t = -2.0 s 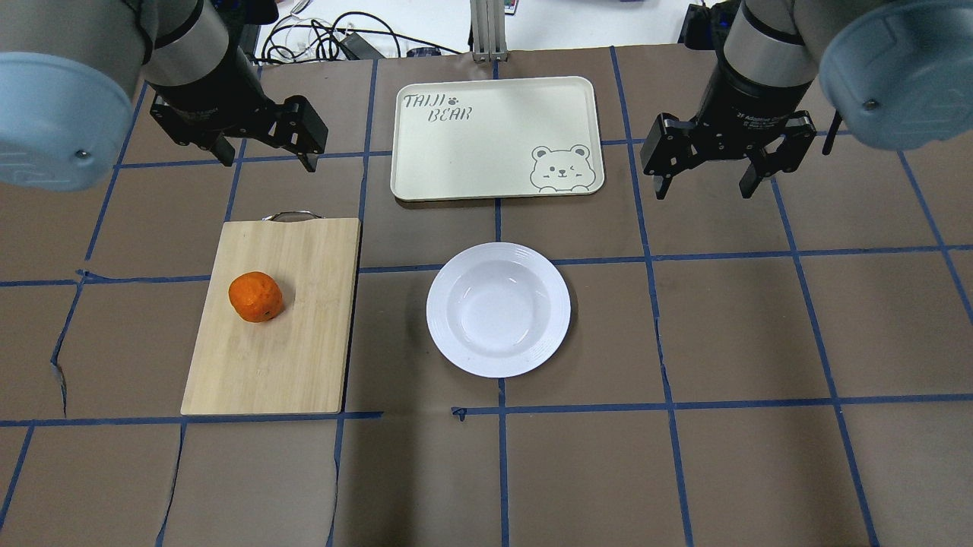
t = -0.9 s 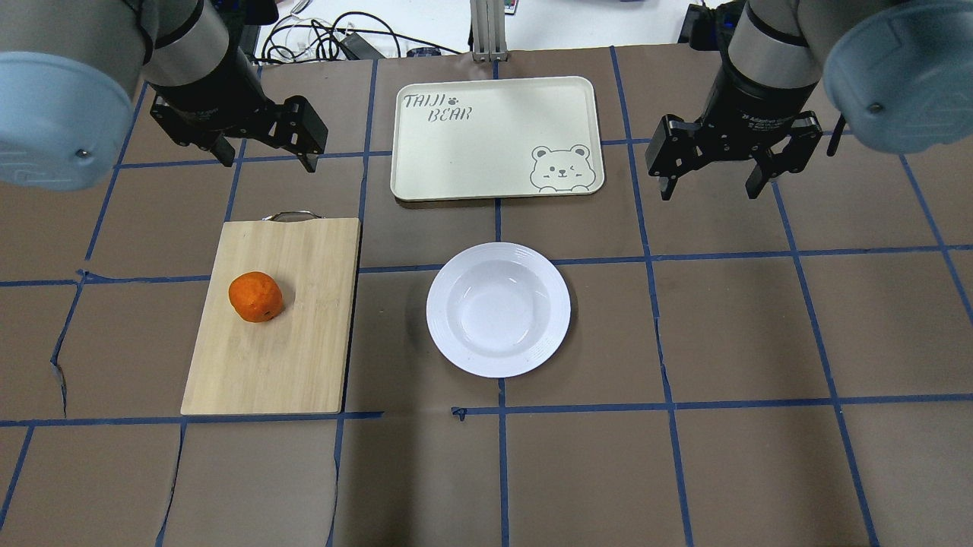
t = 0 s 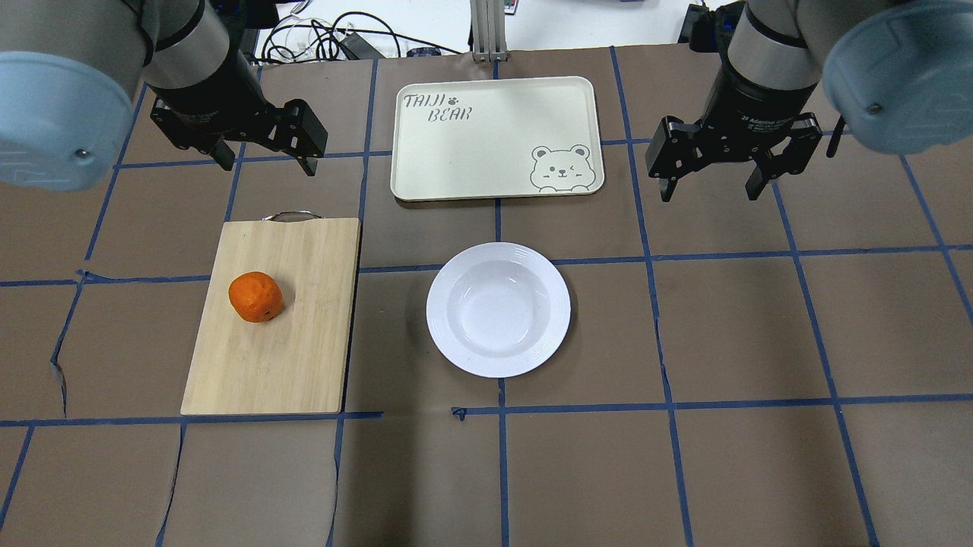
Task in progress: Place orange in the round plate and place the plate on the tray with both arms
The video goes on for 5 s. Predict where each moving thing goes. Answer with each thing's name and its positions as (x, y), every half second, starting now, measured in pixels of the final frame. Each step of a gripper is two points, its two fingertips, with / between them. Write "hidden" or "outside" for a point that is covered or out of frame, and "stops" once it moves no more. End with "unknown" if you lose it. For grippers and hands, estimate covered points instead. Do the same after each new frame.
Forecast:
orange: (255, 296) (255, 296) (255, 296) (255, 296) (255, 296) (255, 296) (255, 296) (254, 295) (252, 293) (299, 253) (363, 246)
robot's left gripper: (234, 164)/(310, 168) (233, 169)/(309, 173) (233, 182)/(308, 188) (208, 209)/(275, 227) (183, 265)/(236, 287) (208, 270)/(252, 297) (224, 274)/(263, 302) (236, 279)/(269, 304) (240, 280)/(270, 304) (254, 238)/(292, 254) (375, 240)/(422, 238)

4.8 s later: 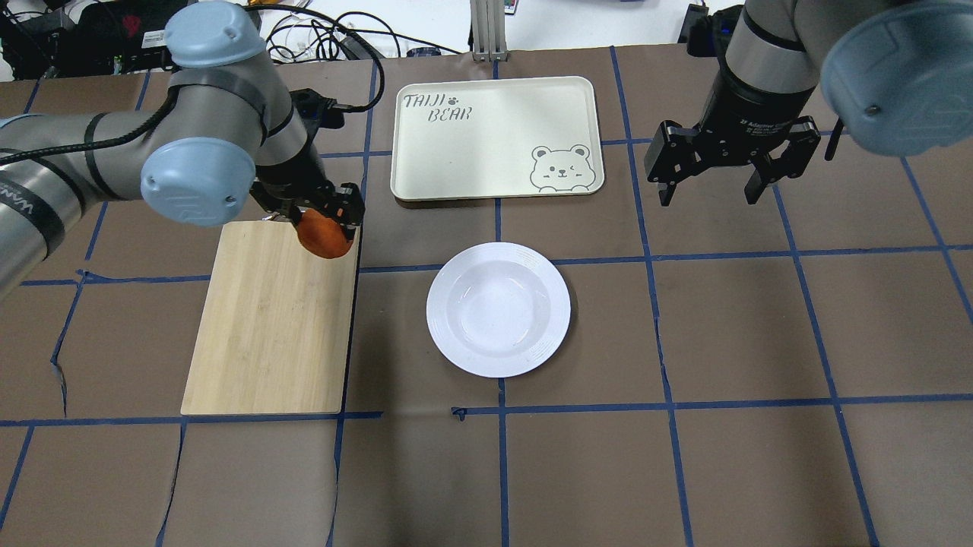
orange: (324, 231) (404, 261) (484, 290) (508, 298) stops
robot's left gripper: (303, 228)/(348, 234) (436, 260)/(482, 255) (463, 286)/(509, 281) (461, 288)/(516, 282) (442, 237)/(500, 230) (375, 209)/(445, 203) (326, 201)/(401, 196) (271, 181)/(347, 177) (246, 164)/(323, 159) stops
robot's right gripper: (667, 200)/(745, 198) (683, 194)/(761, 194) (713, 186)/(790, 190) (710, 183)/(786, 187) (679, 186)/(747, 190) (634, 201)/(689, 205) (585, 228)/(628, 234) (561, 241)/(599, 246) (537, 262)/(570, 264) (533, 269)/(562, 271) (524, 274)/(549, 275)

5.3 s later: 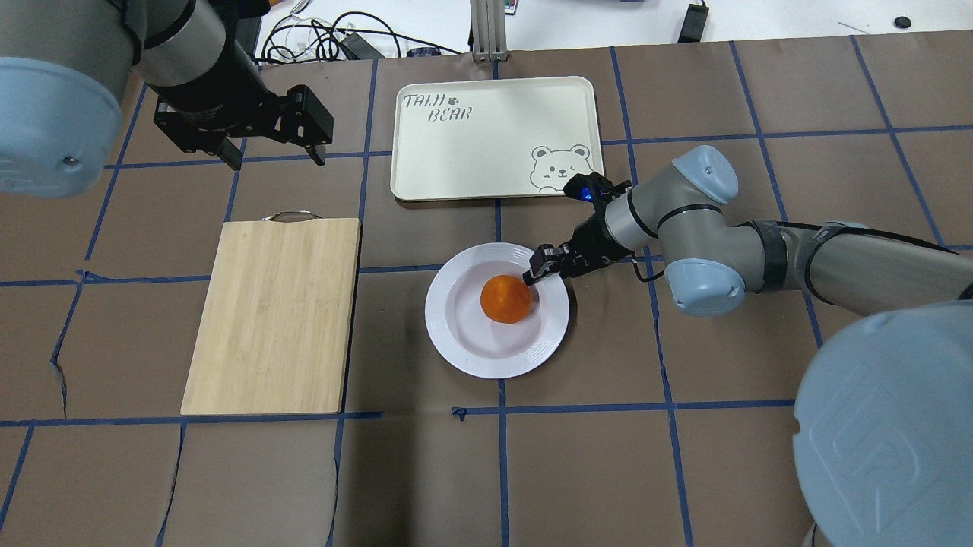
orange: (506, 298) (496, 279) (486, 260) (489, 216) (497, 148) (500, 120) (497, 130) (494, 141) (497, 142) (505, 135) (511, 129)
white round plate: (496, 310) (492, 296) (489, 282) (492, 240) (498, 171) (504, 138) (507, 136) stops
robot's right gripper: (525, 278)/(544, 279) (532, 281)/(536, 282) (527, 269)/(530, 269) (531, 233)/(534, 234) (537, 157)/(540, 158) (546, 117)/(549, 118) (550, 114)/(553, 115) (547, 120)/(550, 120) (545, 119)/(550, 121) (546, 96)/(581, 102) (566, 83)/(608, 88)

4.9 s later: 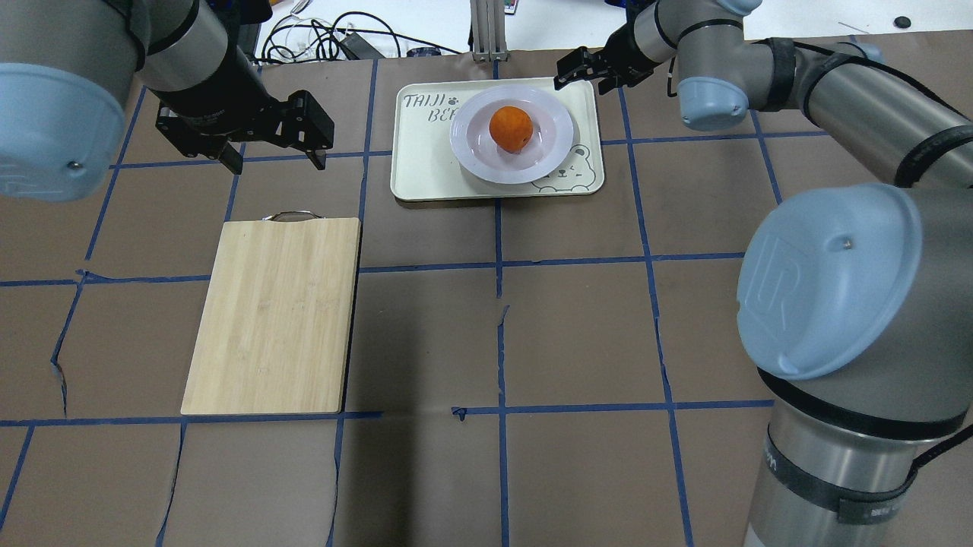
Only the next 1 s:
robot's right gripper: (558, 85)/(598, 90) (605, 103)/(657, 107) (650, 156)/(715, 157)

